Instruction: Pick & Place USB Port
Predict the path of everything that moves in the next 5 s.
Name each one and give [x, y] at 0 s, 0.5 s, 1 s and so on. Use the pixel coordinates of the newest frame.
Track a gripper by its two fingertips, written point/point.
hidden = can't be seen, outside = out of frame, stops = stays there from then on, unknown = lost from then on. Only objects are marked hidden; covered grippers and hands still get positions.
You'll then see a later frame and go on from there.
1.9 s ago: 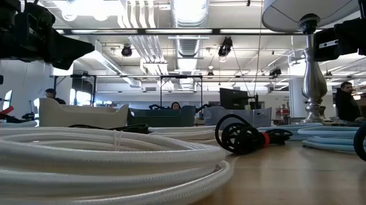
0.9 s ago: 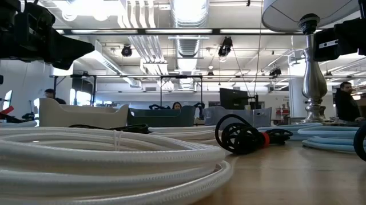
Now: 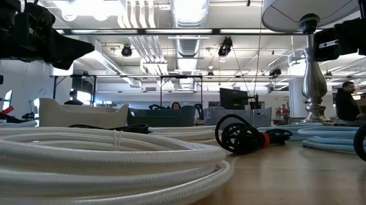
robot's left gripper: [93, 55]/[91, 54] [93, 55]/[91, 54] [93, 55]/[91, 54] [93, 55]/[91, 54] [93, 55]/[91, 54] [93, 56]/[92, 53] [91, 52]/[89, 48] [95, 48]/[86, 40] [84, 72]/[69, 62] [40, 111]/[19, 100] [24, 135]/outside
robot's right gripper: [343, 26]/[338, 27] [343, 26]/[338, 27] [343, 26]/[338, 27] [343, 26]/[338, 27] [343, 26]/[338, 28] [343, 26]/[338, 27] outside outside [287, 5]/[286, 10] [262, 22]/[261, 30] [243, 36]/[243, 42]

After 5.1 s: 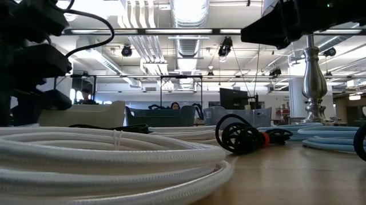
light blue coiled cable: [17, 126] [43, 111] [69, 96] [88, 88] [78, 106] [82, 109] stops
light blue loosely coiled cable: [290, 132] [290, 132] [290, 132] [290, 132] [290, 132] [290, 132] [290, 132] [290, 132] [292, 131] [266, 116] [233, 98]
robot's left gripper: [24, 136]/[2, 132] [38, 107]/[35, 106] [96, 54]/[95, 54] [91, 70]/[91, 71] [87, 90]/[86, 92] [90, 88]/[90, 94] [116, 71]/[118, 73] [123, 68]/[125, 70] [124, 68]/[126, 70] [135, 64]/[136, 62] [140, 59]/[142, 53]
robot's right gripper: [240, 34]/[241, 39] [238, 27]/[238, 32] [238, 27]/[238, 33] [238, 28]/[238, 33] [238, 28]/[238, 33] [246, 54]/[246, 58] [274, 103]/[278, 105] [282, 138]/[286, 137] [278, 143]/[281, 141] [253, 117]/[254, 117] [213, 54]/[213, 54]

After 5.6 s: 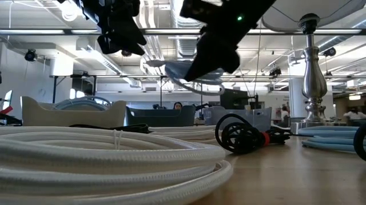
light blue loosely coiled cable: [193, 76] [172, 70] [174, 73] [174, 69] [172, 63] [171, 57] [171, 61] [167, 65] [156, 65] [107, 71] [83, 79]
robot's left gripper: [144, 53]/[146, 44] [145, 61]/[148, 53] [154, 63]/[157, 55] [156, 64]/[157, 62] [156, 63]/[156, 62] [150, 39]/[150, 37] [150, 40]/[150, 39] [159, 46]/[160, 45] [142, 54]/[142, 53] [81, 51]/[81, 50] [69, 55]/[68, 53]
robot's right gripper: [186, 79]/[186, 79] [166, 76]/[166, 76] [165, 70]/[165, 70] [162, 70]/[163, 68] [164, 60]/[167, 56] [175, 38]/[179, 38] [169, 47]/[173, 46] [164, 43]/[168, 39] [173, 30]/[177, 26] [227, 49]/[228, 45] [226, 49]/[228, 45]

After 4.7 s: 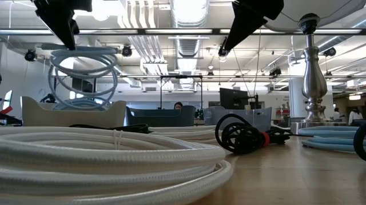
light blue loosely coiled cable: [83, 74] [83, 83] [83, 91] [84, 98] [85, 103] [84, 104] [80, 103] [79, 103] [81, 98] [79, 101] [82, 101]
beige plastic bin: [74, 114] [76, 114] [78, 114] stops
robot's left gripper: [75, 49]/[74, 48] [64, 69]/[63, 69] [79, 69]/[78, 69] [84, 68]/[84, 71] [82, 79]/[78, 77] [76, 98]/[70, 99] [72, 106]/[64, 107] [67, 111]/[66, 111] [76, 104]/[74, 105] [77, 111]/[72, 114] [88, 96]/[82, 101]

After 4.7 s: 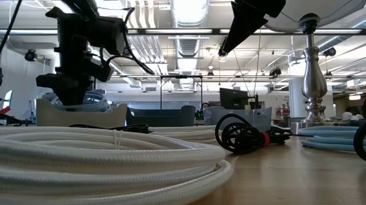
light blue loosely coiled cable: [79, 102] [83, 100] [82, 102] [85, 96] [89, 98] [85, 105] stops
robot's left gripper: [80, 108]/[74, 112] [89, 95]/[83, 99] [84, 99]/[77, 104] [87, 84]/[80, 91] [94, 86]/[88, 91] [100, 80]/[94, 85] [123, 80]/[119, 80] [135, 81]/[132, 81] [132, 88]/[128, 88] [132, 88]/[129, 88] [152, 75]/[152, 72]
robot's right gripper: [226, 51]/[227, 47] [227, 53]/[228, 50] [229, 57]/[230, 54] [224, 55]/[226, 52] [155, 25]/[162, 29] [115, 63]/[125, 65] [202, 58]/[205, 60] [297, 86]/[294, 87] [362, 133]/[351, 127] outside outside/[365, 151]

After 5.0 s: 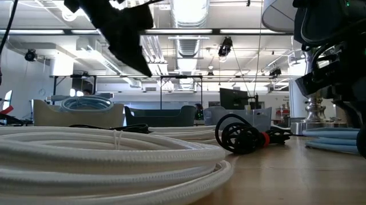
light blue tied cable coil: [345, 140] [312, 107] [248, 83] [228, 81] [221, 83] [220, 88] [214, 100] [180, 60] [108, 64] [76, 79] [78, 88]
robot's left gripper: [152, 75]/[152, 72] [180, 63]/[180, 54] [206, 59]/[210, 45] [208, 46]/[212, 31] [207, 75]/[212, 64] [207, 75]/[209, 71] [202, 82]/[203, 80] [174, 47]/[174, 45] [100, 48]/[101, 47] [82, 63]/[83, 63] [80, 78]/[81, 78]
robot's right gripper: outside/[365, 151] [315, 115]/[315, 115] [240, 74]/[241, 73] [236, 83]/[236, 83] [227, 72]/[228, 72] [227, 71]/[227, 70] [225, 70]/[228, 68] [237, 37]/[238, 38] [252, 44]/[248, 50] [256, 46]/[250, 50] [257, 49]/[252, 52]

